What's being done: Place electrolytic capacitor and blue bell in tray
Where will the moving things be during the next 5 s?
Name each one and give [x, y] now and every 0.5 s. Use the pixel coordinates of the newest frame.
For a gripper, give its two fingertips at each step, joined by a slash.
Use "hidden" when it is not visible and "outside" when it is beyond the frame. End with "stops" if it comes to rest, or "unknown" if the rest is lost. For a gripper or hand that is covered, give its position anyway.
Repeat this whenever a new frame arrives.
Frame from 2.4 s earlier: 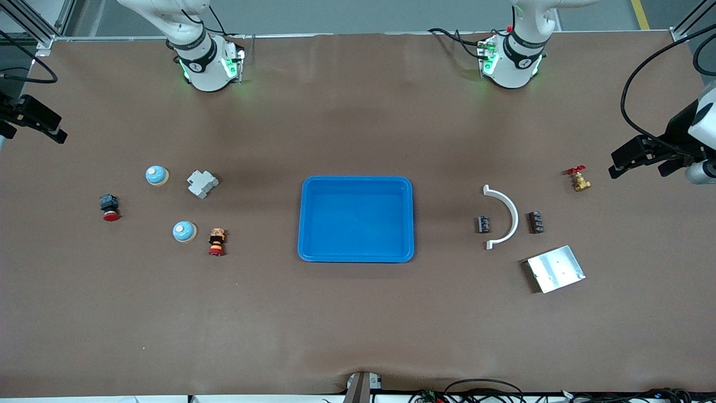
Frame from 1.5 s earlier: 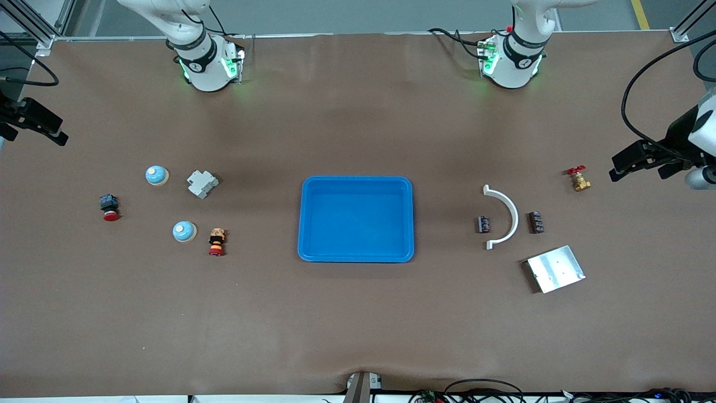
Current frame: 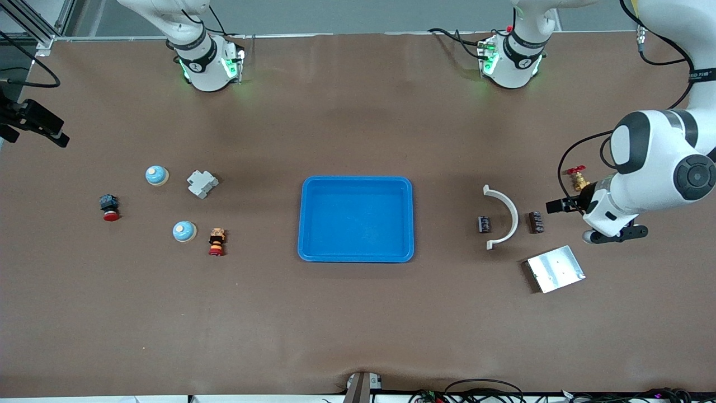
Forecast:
black electrolytic capacitor: [536, 223] [536, 223] [536, 223] [536, 223] [536, 223] [536, 223] [540, 222] [539, 216] [492, 205] [430, 194] [394, 194]
robot's left gripper: [549, 210]/[582, 205] [541, 218]/[570, 213] [536, 223]/[564, 217] [527, 222]/[555, 217] [525, 223]/[552, 218] [527, 222]/[543, 219] [533, 223]/[542, 221] [538, 214]/[548, 211] [489, 207]/[498, 202] [429, 193]/[438, 188] [398, 191]/[407, 188]
robot's right gripper: [20, 139]/[66, 144] [30, 147]/[75, 151] [81, 177]/[119, 179] [104, 185]/[140, 187] [121, 196]/[155, 199] [130, 203]/[162, 207] [133, 207]/[164, 212] [143, 212]/[172, 217] [153, 218]/[180, 224] [158, 224]/[185, 230] [163, 225]/[189, 231]

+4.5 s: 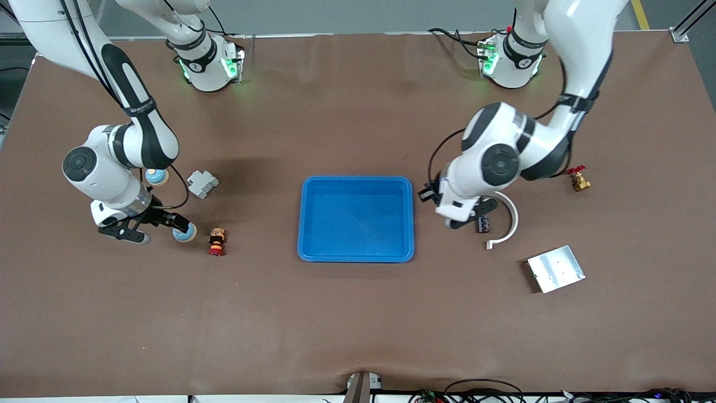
light blue bell: [185, 232] [185, 232] [185, 232] [185, 232] [185, 233] [185, 234] [182, 229] [177, 214] [184, 203] [204, 201] [231, 195]
black electrolytic capacitor: [428, 194] [394, 194] stops
robot's left gripper: [428, 193]/[436, 188] [398, 191]/[407, 188] [394, 199]/[402, 194] [387, 199]/[394, 193] [384, 197]/[391, 190] [385, 197]/[392, 191] [380, 202]/[397, 187] [380, 214]/[402, 194] [409, 214]/[436, 201] [436, 227]/[466, 217] [454, 225]/[485, 218]
robot's right gripper: [158, 224]/[185, 230] [163, 225]/[189, 231] [168, 225]/[194, 230] [172, 225]/[198, 230] [173, 226]/[198, 231] [177, 229]/[194, 232] [171, 223]/[189, 227] [161, 204]/[181, 208] [173, 197]/[194, 202] [195, 194]/[216, 200] [221, 188]/[241, 195]

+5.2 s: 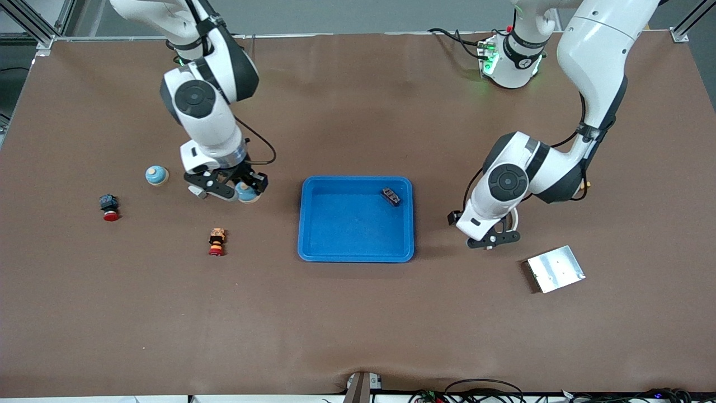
light blue bell: [247, 191] [275, 191] [296, 195] [313, 198] [325, 198] [337, 197] stops
black electrolytic capacitor: hidden hidden [483, 225] [482, 225] [478, 223] [473, 221] [459, 225] [432, 231] [399, 228] [387, 228] [388, 233]
robot's left gripper: [458, 223]/[488, 217] [465, 220]/[495, 217] [471, 225]/[500, 222] [465, 224]/[493, 221] [465, 223]/[492, 220] [472, 223]/[482, 222] [457, 228]/[466, 224] [426, 238]/[433, 231] [387, 231]/[395, 224] [383, 230]/[390, 223] [385, 236]/[392, 228]
robot's right gripper: [239, 184]/[259, 192] [267, 182]/[285, 190] [289, 186]/[305, 196] [307, 189]/[322, 200] [321, 187]/[336, 198] [331, 187]/[346, 198] [334, 188]/[348, 199] [335, 187]/[349, 198] [332, 186]/[353, 203] [316, 185]/[340, 202] [258, 182]/[286, 196]

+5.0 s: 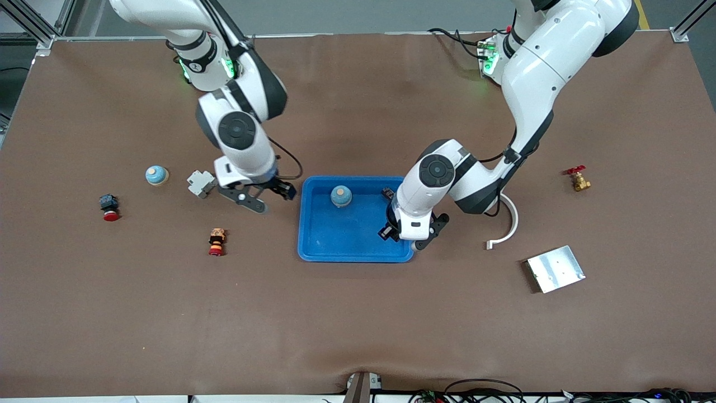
robot's left gripper: [385, 236]/[392, 228] [386, 236]/[393, 229] [386, 236]/[393, 229] [382, 241]/[395, 228] [385, 248]/[404, 228] [403, 240]/[424, 217] [435, 225]/[461, 206] [476, 211]/[506, 197] [515, 214]/[546, 203] [546, 211]/[578, 202] [548, 209]/[580, 202]
robot's right gripper: [258, 182]/[286, 196] [204, 174]/[234, 183] [156, 178]/[188, 182] [128, 177]/[159, 177] [118, 173]/[149, 173] [122, 173]/[152, 173] [125, 171]/[154, 171] [134, 172]/[162, 172] [142, 174]/[169, 173] stops

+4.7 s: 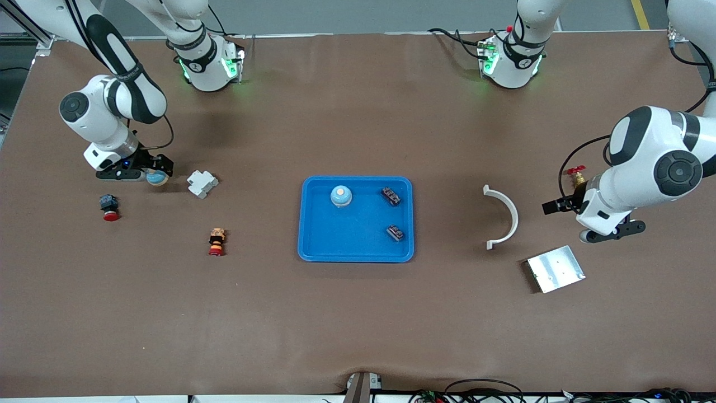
light blue bell: [157, 176] [158, 176] [159, 176] [160, 177] [167, 178] [181, 178] [207, 178] [238, 183] [274, 196] [302, 210] [319, 217]
robot's left gripper: [548, 210]/[581, 202] [551, 206]/[584, 201] [570, 196]/[604, 190] [602, 184]/[641, 178] [604, 179]/[647, 174] [621, 163]/[666, 159] [602, 163]/[645, 161] [602, 162]/[645, 160] [609, 177]/[654, 174] [609, 171]/[654, 168] [606, 171]/[650, 169]
robot's right gripper: [142, 174]/[169, 173] [143, 174]/[169, 173] [149, 175]/[166, 174] [149, 176]/[166, 175] [154, 179]/[173, 178] [169, 174]/[189, 175] [195, 173]/[216, 177] [228, 176]/[249, 183] [263, 189]/[283, 197] [294, 202]/[312, 212] [312, 210]/[329, 220]

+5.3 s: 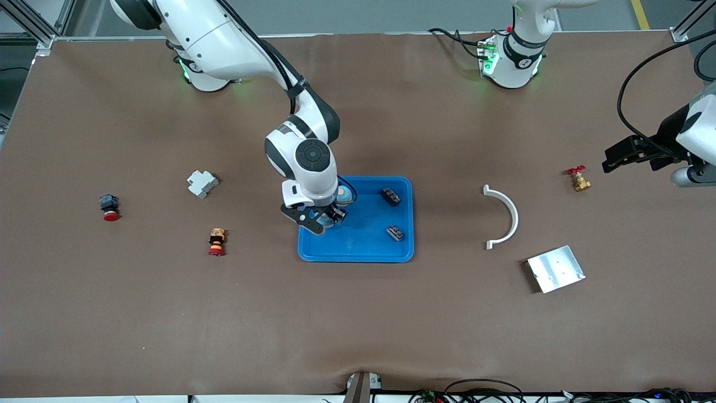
light blue bell: [326, 219] [332, 222] [337, 223] [341, 224] stops
robot's right gripper: [317, 211]/[334, 221] [326, 214]/[342, 224] [330, 215]/[346, 226] [334, 217]/[350, 228] [335, 218]/[350, 228] [336, 217]/[351, 228] [336, 217]/[352, 229] [326, 212]/[350, 229] [306, 218]/[332, 236] [264, 226]/[295, 241] [201, 230]/[238, 239]

